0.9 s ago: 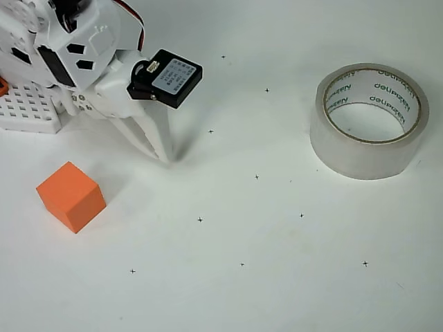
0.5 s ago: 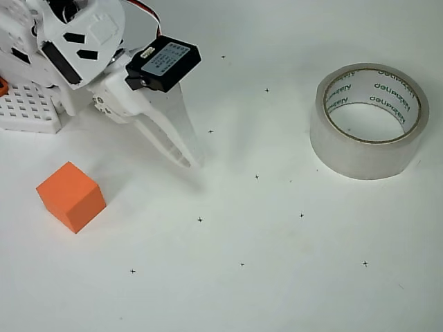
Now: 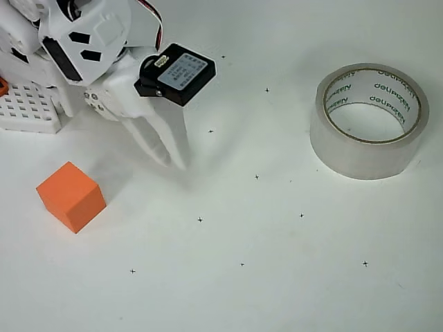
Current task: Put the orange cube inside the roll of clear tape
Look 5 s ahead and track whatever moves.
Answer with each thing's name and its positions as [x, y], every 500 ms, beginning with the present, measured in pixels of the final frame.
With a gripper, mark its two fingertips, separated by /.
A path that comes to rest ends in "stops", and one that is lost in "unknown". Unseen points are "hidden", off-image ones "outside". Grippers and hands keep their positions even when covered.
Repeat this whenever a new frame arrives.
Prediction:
orange cube: [71, 197] [71, 197] [71, 197] [71, 197] [71, 197] [71, 197] [71, 197] [71, 197] [71, 197] [76, 190] [114, 167]
white robot gripper: [167, 166]/[186, 169] [107, 131]/[142, 154] [80, 127]/[125, 157] [60, 128]/[111, 161] [57, 141]/[109, 173] [57, 159]/[111, 189] [56, 168]/[110, 198] [54, 171]/[106, 202] [54, 174]/[102, 205] [60, 169]/[105, 197] [96, 146]/[144, 171]

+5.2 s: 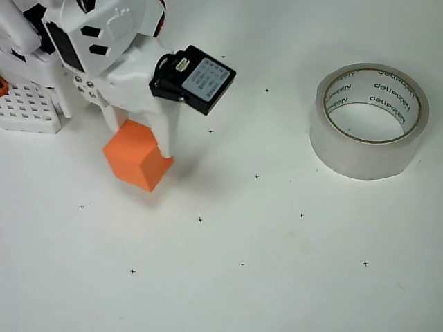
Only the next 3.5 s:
orange cube: [138, 155] [202, 128] [267, 101] [315, 83] [346, 77] [366, 81] [362, 101] [356, 114]
white robot gripper: [118, 133]/[167, 158] [179, 112]/[231, 126] [239, 90]/[295, 94] [286, 76]/[343, 74] [317, 75]/[372, 68] [339, 83]/[391, 71] [329, 88]/[394, 74] [317, 99]/[392, 84]

